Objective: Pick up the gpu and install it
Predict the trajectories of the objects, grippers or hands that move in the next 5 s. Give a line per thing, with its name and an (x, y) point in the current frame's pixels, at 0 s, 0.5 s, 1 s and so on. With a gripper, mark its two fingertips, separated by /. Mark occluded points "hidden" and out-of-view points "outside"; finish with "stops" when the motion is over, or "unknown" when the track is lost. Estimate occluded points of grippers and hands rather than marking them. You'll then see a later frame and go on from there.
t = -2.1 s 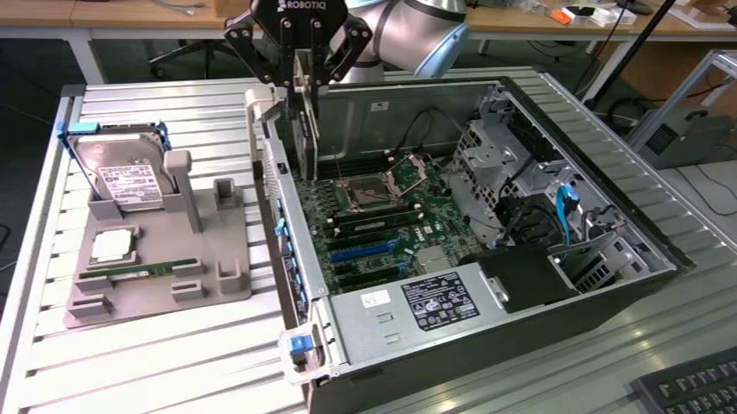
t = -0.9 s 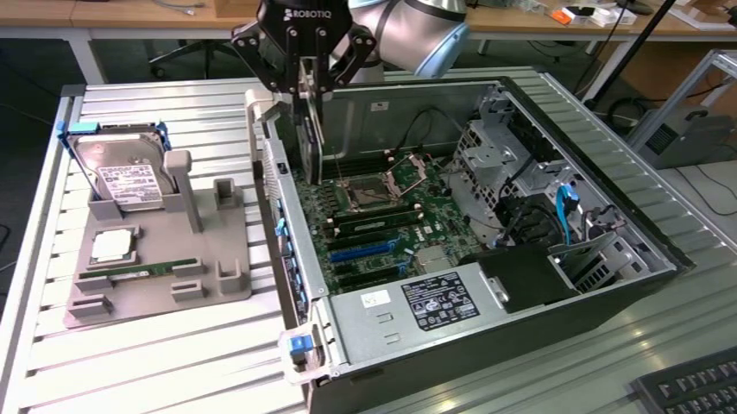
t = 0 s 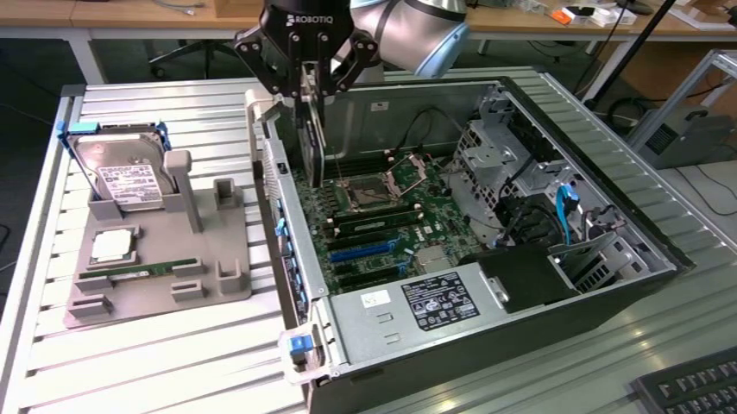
graphics card: (313, 133) (314, 135) (315, 138) (316, 140) (316, 142) (317, 144) (318, 146) (318, 148) (318, 151) stops
gripper: (345, 121)/(330, 122) (346, 123)/(332, 124) (347, 125)/(332, 126) (347, 127)/(333, 128) (348, 129)/(334, 130) (348, 131)/(334, 132) (349, 133)/(335, 134) (349, 136)/(335, 137) (349, 138)/(335, 139) (349, 141)/(335, 142) (348, 144)/(335, 145)

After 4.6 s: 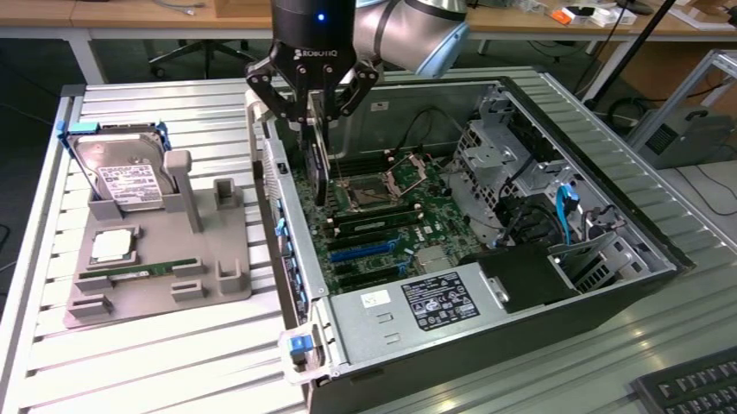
graphics card: (318, 153) (318, 156) (318, 159) (319, 162) (319, 165) (319, 168) (319, 171) (319, 174) (319, 177) stops
gripper: (348, 141)/(335, 142) (348, 145)/(335, 146) (348, 148)/(335, 149) (348, 151)/(335, 152) (348, 154)/(335, 155) (348, 157)/(335, 158) (348, 160)/(335, 161) (348, 162)/(335, 163) (348, 165)/(335, 166) stops

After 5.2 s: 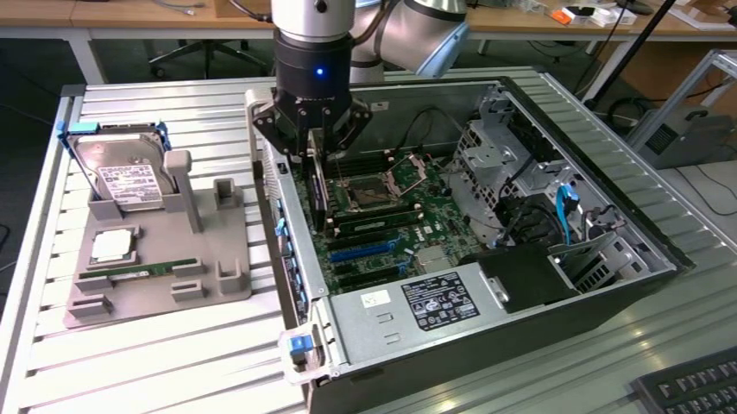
graphics card: (319, 183) (318, 185) (318, 188) (320, 189) (322, 191) (331, 189) (339, 187) (349, 185) (358, 184) (367, 182) (376, 180)
gripper: (347, 171)/(335, 172) (347, 173)/(335, 174) (347, 176)/(334, 177) (347, 179)/(334, 180) (351, 180)/(339, 181) (357, 179)/(344, 180) (368, 177)/(356, 179) (378, 176)/(366, 177) (385, 175)/(374, 177) (394, 175)/(382, 176) (403, 174)/(392, 175)

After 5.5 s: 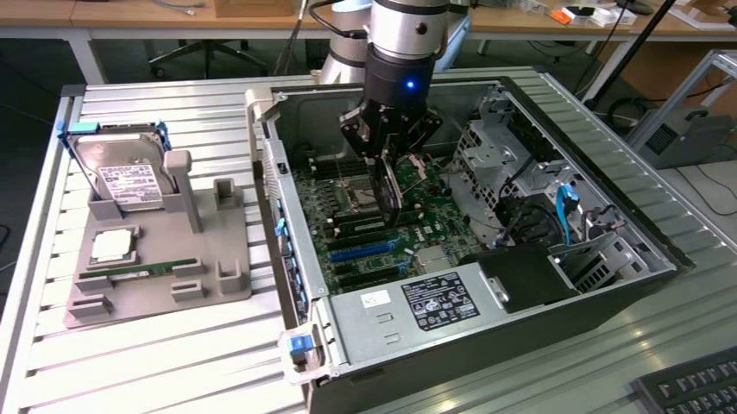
graphics card: (385, 178) (393, 177) (401, 175) (405, 175) stops
gripper: (411, 173)/(399, 174) (418, 172)/(407, 173) (426, 171)/(415, 172) (434, 171)/(422, 172) stops

